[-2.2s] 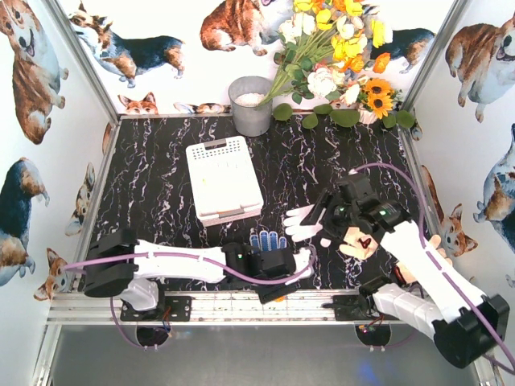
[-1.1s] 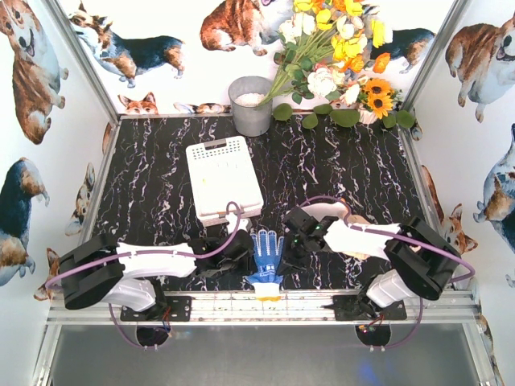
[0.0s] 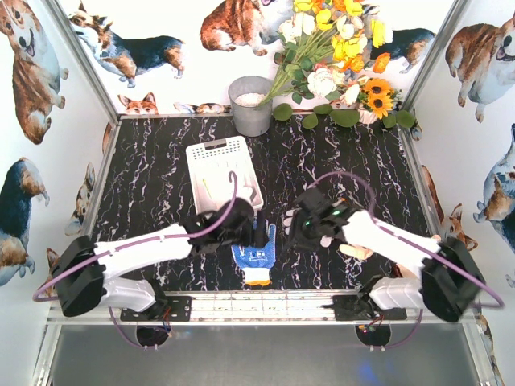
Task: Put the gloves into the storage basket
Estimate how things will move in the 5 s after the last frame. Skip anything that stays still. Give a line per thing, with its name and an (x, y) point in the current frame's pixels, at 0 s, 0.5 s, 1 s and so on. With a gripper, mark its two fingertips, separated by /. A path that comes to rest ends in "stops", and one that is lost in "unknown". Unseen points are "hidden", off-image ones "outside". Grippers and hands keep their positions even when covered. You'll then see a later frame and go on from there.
white-backed work glove with yellow cuff: (316, 221) (316, 221) (316, 221) (316, 221) (316, 221) (316, 221) (316, 221) (310, 223) (301, 219) (289, 221) (277, 223)
robot's left gripper: (250, 237)/(267, 240) (229, 196)/(252, 197) (222, 201)/(243, 199) (230, 200)/(249, 199) (253, 203)/(270, 208) (251, 206)/(270, 212) (242, 210)/(262, 216) (245, 212)/(264, 218) (275, 218)/(294, 229) (286, 214)/(302, 224) (288, 216)/(288, 216)
robot's right gripper: (285, 248)/(293, 251) (335, 213)/(347, 219) (338, 206)/(352, 211) (334, 210)/(334, 210) (333, 195)/(335, 196) (340, 202)/(352, 205) (339, 209)/(348, 210) (332, 209)/(332, 209) (311, 203)/(311, 203) (299, 201)/(300, 201) (294, 193)/(306, 204)

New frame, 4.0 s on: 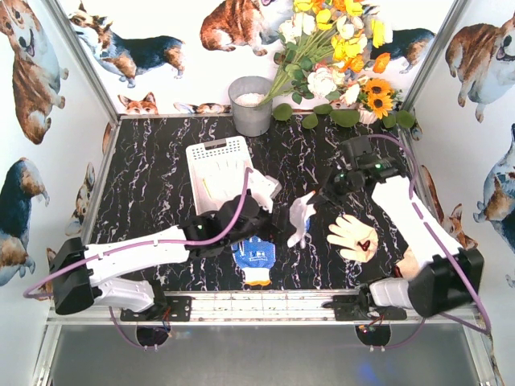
white-backed work glove with yellow cuff: (301, 219) (289, 221) (276, 224) (264, 226) (262, 237) (262, 246) (262, 250) (264, 244) (268, 227) (267, 234) (268, 255)
robot's left gripper: (276, 217)/(295, 229) (288, 214)/(301, 223) (287, 216)/(287, 216) (271, 220)/(271, 220) (269, 235)/(269, 235) (265, 244)/(265, 244) (264, 245)/(264, 245) (264, 245)/(264, 245) (262, 222)/(262, 222) (265, 203)/(265, 203) (266, 255)/(266, 255)
robot's right gripper: (310, 203)/(310, 203) (299, 201)/(299, 201) (293, 191)/(308, 205) (290, 205)/(308, 205) (278, 230)/(293, 212) (274, 233)/(281, 208) (271, 240)/(273, 216) (269, 237)/(269, 229) (273, 223)/(274, 223) (274, 208)/(275, 207) (273, 258)/(273, 258)

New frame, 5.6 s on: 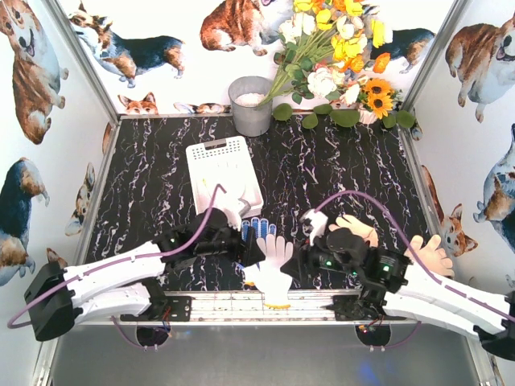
white-backed work glove with yellow cuff: (272, 269) (272, 269) (272, 269) (271, 269) (273, 268) (268, 263) (261, 256) (256, 254) stops
robot's left gripper: (252, 250)/(265, 257) (244, 260)/(258, 258) (246, 261)/(256, 260) (248, 261)/(256, 260) (253, 262)/(253, 262) (256, 244)/(256, 244) (240, 233)/(240, 233) (235, 235)/(235, 235) (231, 238)/(231, 238) (227, 244)/(227, 244) (231, 240)/(231, 240)
robot's right gripper: (280, 269)/(290, 259) (288, 269)/(302, 270) (289, 270)/(299, 273) (283, 267)/(290, 270) (287, 266)/(287, 266) (288, 257)/(288, 257) (275, 243)/(275, 243) (269, 240)/(269, 240) stops

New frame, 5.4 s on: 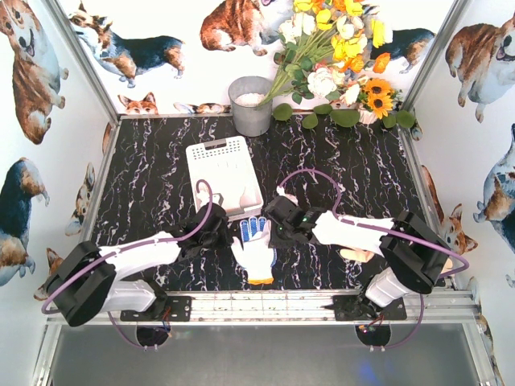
blue dotted work glove: (255, 250) (255, 250) (255, 250) (255, 250) (263, 253) (271, 256) (278, 259) stops
white-backed work glove with yellow cuff: (255, 254) (256, 254) (256, 254) (256, 254) (264, 257) (273, 259) (281, 261) stops
robot's left gripper: (233, 240)/(233, 240) (228, 241)/(235, 241) (230, 240)/(241, 239) (248, 245)/(254, 245) (251, 258)/(256, 258) (259, 264)/(266, 264) (267, 247)/(272, 247) (267, 247)/(272, 246) (267, 247)/(271, 247) (258, 244)/(264, 243) (256, 245)/(263, 244)
robot's right gripper: (270, 245)/(270, 245) (267, 243)/(274, 243) (271, 249)/(282, 251) (265, 277)/(277, 278) (268, 279)/(273, 279) (292, 280)/(295, 281) (303, 279)/(311, 280) (300, 273)/(309, 274) (283, 255)/(292, 257) (277, 253)/(285, 256) (274, 254)/(278, 255)

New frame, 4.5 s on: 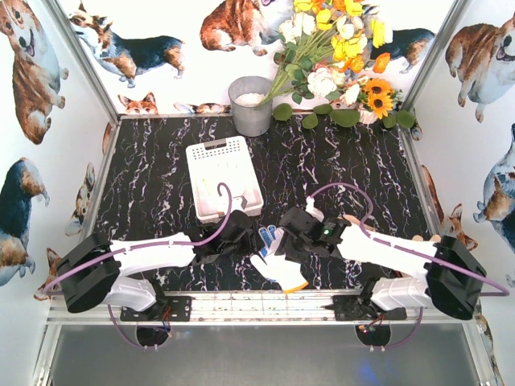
robot's left gripper: (257, 244)/(264, 244) (256, 245)/(263, 244) (259, 247)/(266, 247) (268, 248)/(274, 247) (276, 247)/(282, 246) (272, 239)/(272, 239) (260, 242)/(260, 242) (260, 238)/(260, 238) (249, 237)/(254, 237) (263, 234)/(269, 235) (273, 241)/(275, 242)
robot's right gripper: (277, 253)/(285, 257) (274, 254)/(278, 255) (281, 259)/(281, 259) (287, 265)/(287, 265) (286, 265)/(286, 265) (282, 261)/(284, 262) stops

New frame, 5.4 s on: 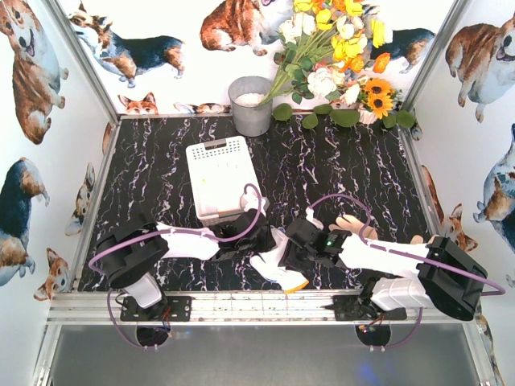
robot's left gripper: (274, 243)/(275, 244) (277, 242)/(277, 242) (265, 239)/(265, 239) (260, 240)/(263, 240) (263, 238)/(267, 238) (266, 238)/(269, 238) (271, 237)/(273, 237) (277, 236)/(278, 236) (277, 226)/(285, 228) (285, 256)/(290, 257) (280, 260)/(283, 261)
robot's right gripper: (280, 264)/(285, 267) (280, 264)/(285, 266) (280, 264)/(285, 266) (279, 263)/(287, 266) (290, 243)/(303, 247) (286, 250)/(297, 251) (294, 248)/(299, 249) (298, 251)/(302, 251) (298, 259)/(310, 261) (296, 283)/(307, 287) (293, 285)/(298, 287)

